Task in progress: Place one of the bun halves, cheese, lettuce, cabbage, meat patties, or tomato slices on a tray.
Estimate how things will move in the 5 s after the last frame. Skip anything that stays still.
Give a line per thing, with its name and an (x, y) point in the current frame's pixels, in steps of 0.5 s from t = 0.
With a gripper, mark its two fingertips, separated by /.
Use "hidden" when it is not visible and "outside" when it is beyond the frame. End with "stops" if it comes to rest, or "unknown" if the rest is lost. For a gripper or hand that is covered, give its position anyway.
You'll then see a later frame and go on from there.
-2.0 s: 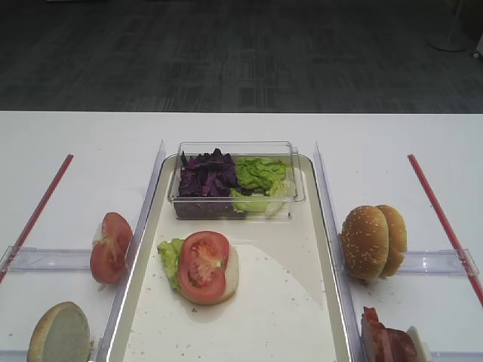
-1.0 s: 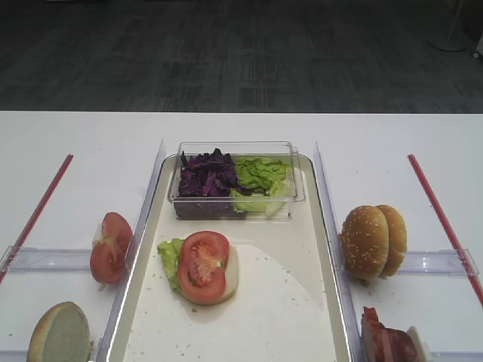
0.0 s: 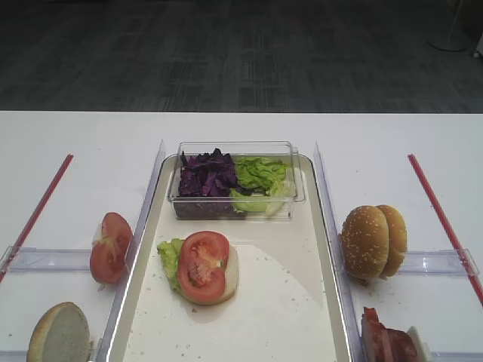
robot's right gripper: outside outside outside outside (420, 314)/outside (337, 323)/(410, 320) (329, 326)/(391, 327) (327, 344)/(389, 344) (333, 349)/(383, 348) (351, 350)/(384, 348) (363, 349)/(375, 348)

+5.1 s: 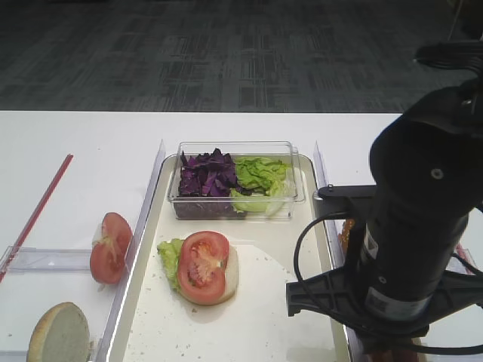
round pink meat slice: (374, 339) (374, 339) (376, 322) (384, 277) (412, 254) (432, 233) (393, 210) (327, 184) (262, 192) (233, 213) (227, 216)
robot's right gripper: (363, 349)/(375, 348) (365, 348)/(376, 347) (370, 314)/(382, 313) (373, 271)/(385, 270) (411, 245)/(422, 244) (436, 225)/(447, 225) (407, 204)/(417, 205) (315, 163)/(323, 166) (261, 184)/(268, 187) (233, 202)/(240, 206) (227, 208)/(234, 211)

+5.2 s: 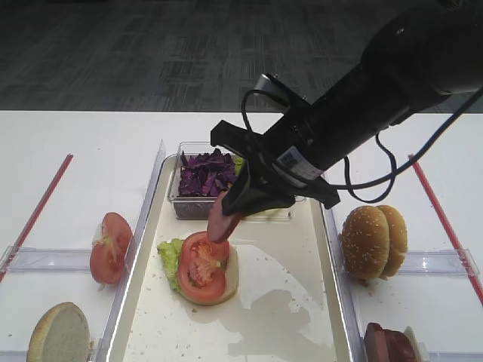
round pink meat slice: (225, 216) (213, 221) (200, 230) (196, 242) (196, 249) (197, 251) (201, 253) (205, 253) (211, 257) stops
robot's right gripper: (225, 207)/(232, 210) (214, 211)/(221, 214) (201, 223)/(208, 226) (199, 232)/(205, 235) (198, 239)/(204, 243) (192, 237)/(209, 246) (191, 237)/(210, 247) (205, 235)/(224, 244) (219, 227)/(237, 237) (217, 205)/(235, 215) (206, 144)/(226, 157)

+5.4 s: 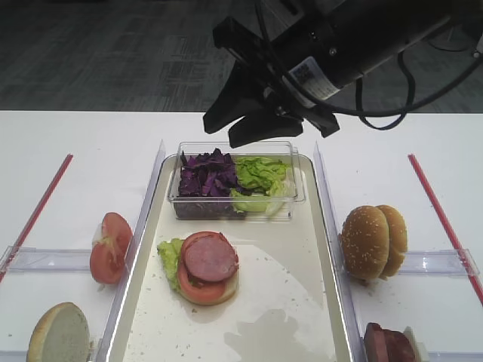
robot's right gripper: (208, 125)/(229, 139) (287, 171)/(310, 174) (340, 182)/(390, 172) (346, 179)/(401, 171) (423, 161)/(481, 161) (446, 164)/outside (466, 173)/outside outside outside outside outside

